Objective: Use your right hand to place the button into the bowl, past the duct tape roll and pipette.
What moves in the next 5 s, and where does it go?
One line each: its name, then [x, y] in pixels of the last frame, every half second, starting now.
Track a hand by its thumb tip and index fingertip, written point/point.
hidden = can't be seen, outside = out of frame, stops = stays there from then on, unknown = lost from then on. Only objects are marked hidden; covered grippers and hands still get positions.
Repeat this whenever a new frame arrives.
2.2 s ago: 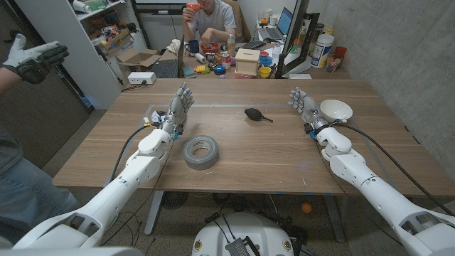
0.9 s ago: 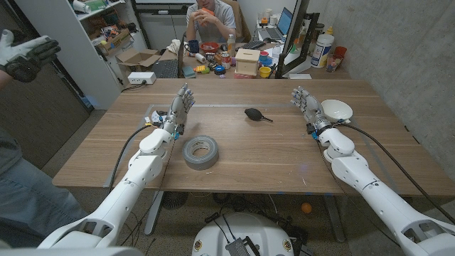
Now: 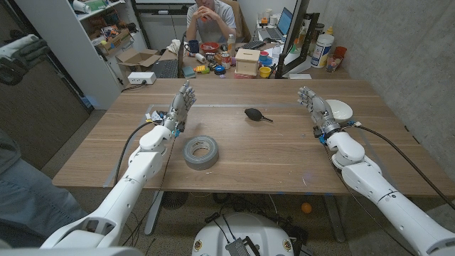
left robot hand: [183, 87]/[188, 80] [185, 86]/[190, 79] [185, 83]/[190, 76] [186, 82]/[192, 75] [190, 81]/[195, 73] [194, 81]/[199, 74] [199, 81]/[204, 74] [203, 82]/[209, 75] [206, 82]/[212, 76] stops
right robot hand: [307, 94]/[304, 87] [309, 97]/[304, 90] [311, 100]/[306, 93] [313, 103]/[308, 96] [312, 106]/[307, 99] [314, 111]/[309, 104] [317, 118]/[313, 109] [322, 126]/[318, 114] [325, 135]/[321, 119] [325, 143]/[321, 124] [325, 151]/[321, 130]
gloved human hand: [6, 43]/[37, 36] [3, 46]/[32, 38] [0, 46]/[23, 39] [0, 41]/[12, 38] [0, 48]/[10, 46] [0, 57]/[8, 53] [0, 64]/[8, 60] [0, 71]/[7, 67] [0, 77]/[7, 74] [0, 81]/[10, 79] [0, 81]/[12, 80]

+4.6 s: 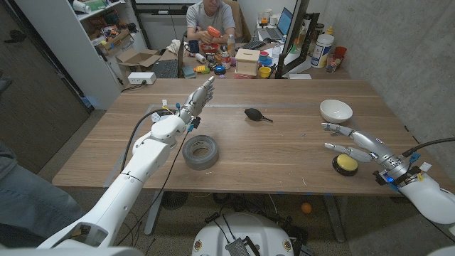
left robot hand: [208, 83]/[214, 77] [207, 84]/[213, 78] [206, 84]/[213, 78] [206, 85]/[212, 79] [207, 86]/[212, 80] [207, 87]/[213, 81] [208, 88]/[215, 82] [210, 90]/[216, 83] stops
right robot hand: [325, 144]/[321, 124] [325, 152]/[321, 131] [327, 158]/[324, 137] [330, 164]/[325, 142] [333, 167]/[327, 144] [335, 170]/[330, 148] [337, 174]/[333, 151] [338, 174]/[335, 152] [338, 168]/[336, 151] [339, 168]/[335, 153] [339, 168]/[335, 155]
gloved human hand: [0, 81]/[11, 80] [0, 81]/[13, 80] [2, 87]/[17, 81] [7, 93]/[24, 85] [13, 98]/[32, 90] [18, 102]/[37, 96] [23, 107]/[43, 101] [33, 114]/[50, 107] [38, 118]/[56, 113] [35, 115]/[53, 111] [32, 112]/[50, 108]

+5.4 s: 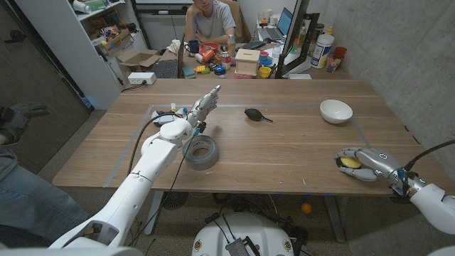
yellow button with black base: [349, 163] [349, 160] [349, 157] [350, 154] [350, 151] [352, 145] [354, 138] [354, 132] [352, 125] [350, 120] [347, 115]
left robot hand: [213, 92]/[220, 85] [213, 92]/[220, 86] [213, 92]/[220, 86] [212, 90]/[218, 84] [210, 88]/[216, 82] [208, 87]/[214, 81] [206, 86]/[212, 80] [204, 86]/[210, 79] [203, 86]/[208, 79] stops
right robot hand: [339, 169]/[335, 156] [339, 166]/[335, 153] [339, 163]/[335, 150] [339, 160]/[336, 147] [339, 157]/[336, 144] [341, 151]/[339, 139] [343, 145]/[340, 132] [343, 138]/[340, 126] [341, 132]/[338, 120] [339, 126]/[335, 114] [335, 121]/[332, 110]
gloved human hand: [30, 110]/[47, 106] [26, 105]/[43, 101] [22, 100]/[39, 96] [18, 95]/[34, 91] [15, 89]/[31, 85] [14, 82]/[31, 79] [14, 75]/[31, 72] [17, 69]/[35, 67] [22, 64]/[39, 62] [27, 60]/[45, 57] [33, 58]/[51, 54]

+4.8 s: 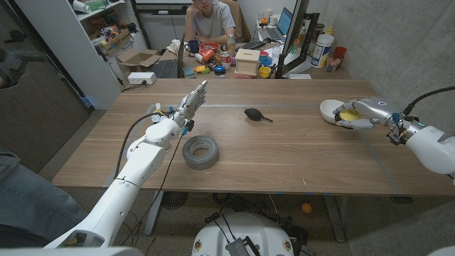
yellow button with black base: [348, 117] [344, 112] [340, 109] [337, 106] [337, 104] [336, 103] [336, 102] [336, 105] [337, 108] stops
right robot hand: [337, 123]/[333, 112] [333, 118]/[330, 107] [329, 114]/[326, 104] [326, 111]/[324, 101] [325, 109]/[325, 99] [325, 107]/[325, 97] [325, 105]/[326, 96] [326, 107]/[327, 97] [326, 109]/[328, 100] stops
gloved human hand: [31, 58]/[48, 55] [37, 56]/[54, 53] [44, 54]/[60, 51] [51, 54]/[68, 51] [60, 55]/[76, 52] [68, 56]/[85, 53] [75, 57]/[92, 55] [82, 64]/[99, 62] [87, 68]/[104, 66] [90, 69]/[107, 66] [91, 66]/[108, 62]

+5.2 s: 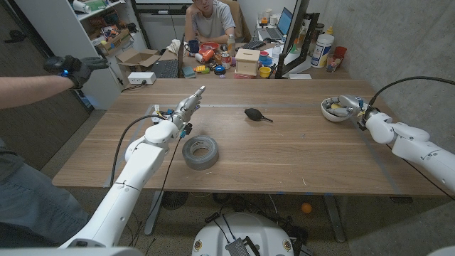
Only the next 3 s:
right robot hand: [327, 110]/[328, 102] [328, 107]/[328, 99] [328, 105]/[328, 97] [328, 106]/[326, 97] [327, 106]/[326, 96] [327, 102]/[326, 92] [324, 95]/[323, 87]
gloved human hand: [91, 64]/[107, 60] [88, 61]/[104, 58] [85, 59]/[102, 55] [85, 58]/[101, 54] [83, 56]/[100, 52] [74, 48]/[91, 45] [55, 36]/[73, 34]

